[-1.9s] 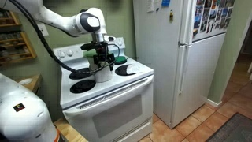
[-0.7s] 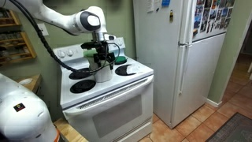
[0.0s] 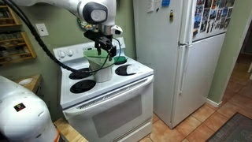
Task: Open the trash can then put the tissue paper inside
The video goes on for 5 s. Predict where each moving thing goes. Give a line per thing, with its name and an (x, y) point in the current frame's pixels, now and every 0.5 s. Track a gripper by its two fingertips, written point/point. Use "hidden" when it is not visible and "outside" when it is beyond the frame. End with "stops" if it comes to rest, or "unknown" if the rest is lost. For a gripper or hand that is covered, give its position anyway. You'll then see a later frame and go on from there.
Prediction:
green trash can lid: (98, 54) (98, 54) (98, 54) (98, 54) (98, 54) (98, 54) (97, 52) (97, 50) (96, 47) (94, 44) (91, 41)
gripper: (110, 61)/(100, 56) (110, 60)/(100, 54) (111, 56)/(102, 48) (111, 58)/(103, 50) (110, 59)/(103, 50) (110, 59)/(103, 50) (109, 58)/(101, 48) (106, 53)/(98, 43) (105, 49)/(98, 38) (103, 44)/(94, 33) (95, 40)/(87, 29)

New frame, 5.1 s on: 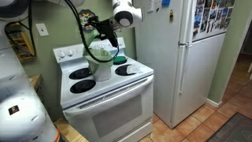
green trash can lid: (90, 41) (88, 39) (87, 39) (87, 40) (87, 40) (85, 40) (82, 39) (80, 39) (82, 39) (83, 39) (85, 38)
gripper: (93, 38)/(85, 27) (90, 35)/(83, 23) (88, 32)/(81, 20) (91, 33)/(84, 21) (98, 33)/(90, 22) (93, 33)/(85, 21) (83, 32)/(76, 19) (79, 33)/(72, 20) (81, 31)/(74, 19) (83, 30)/(76, 17) (96, 29)/(87, 17)

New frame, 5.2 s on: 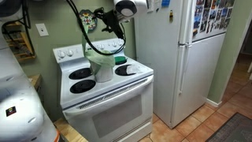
white tissue paper: (133, 69) (133, 69) (133, 69) (133, 69) (133, 69) (133, 69) (133, 69) (133, 69) (134, 66) (130, 56) (121, 48)
gripper: (102, 31)/(93, 20) (109, 35)/(100, 25) (127, 41)/(118, 35) (135, 56)/(127, 50) (136, 59)/(128, 53) (140, 66)/(132, 61) (139, 69)/(133, 65) (138, 68)/(136, 67) (137, 64)/(137, 64) (128, 51)/(128, 50) (116, 43)/(116, 43)

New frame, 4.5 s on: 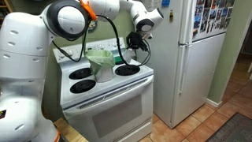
white tissue paper: (129, 55) (120, 47) (106, 44) (108, 48) (113, 59) (118, 70) stops
gripper: (127, 50)/(127, 50) (115, 42)/(115, 42) (107, 37)/(107, 37) (105, 41)/(103, 38) (117, 45)/(111, 38) (124, 48)/(116, 41) (127, 60)/(120, 53) (126, 63)/(119, 56) (121, 66)/(117, 59) (119, 68)/(117, 64) (118, 67)/(117, 67)

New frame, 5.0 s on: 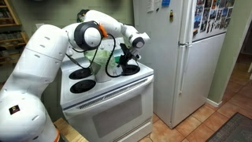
white tissue paper: (117, 70) (124, 65) (118, 54) (110, 45) (96, 45) (99, 56) hidden hidden hidden hidden hidden
gripper: (118, 67)/(117, 67) (122, 59)/(122, 59) (119, 46)/(119, 46) (105, 38)/(105, 38) (93, 39)/(93, 39) (100, 46)/(98, 41) (111, 47)/(105, 38) (111, 46)/(105, 37) (112, 43)/(103, 36) (113, 33)/(101, 28) (102, 29)/(90, 24)

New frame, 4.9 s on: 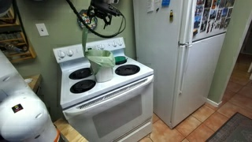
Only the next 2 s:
green trash can lid: (85, 38) (85, 38) (85, 38) (85, 38) (94, 48)
gripper: (104, 29)/(91, 24) (96, 28)/(83, 23) (93, 29)/(80, 24) (95, 32)/(83, 26) (103, 33)/(90, 29)

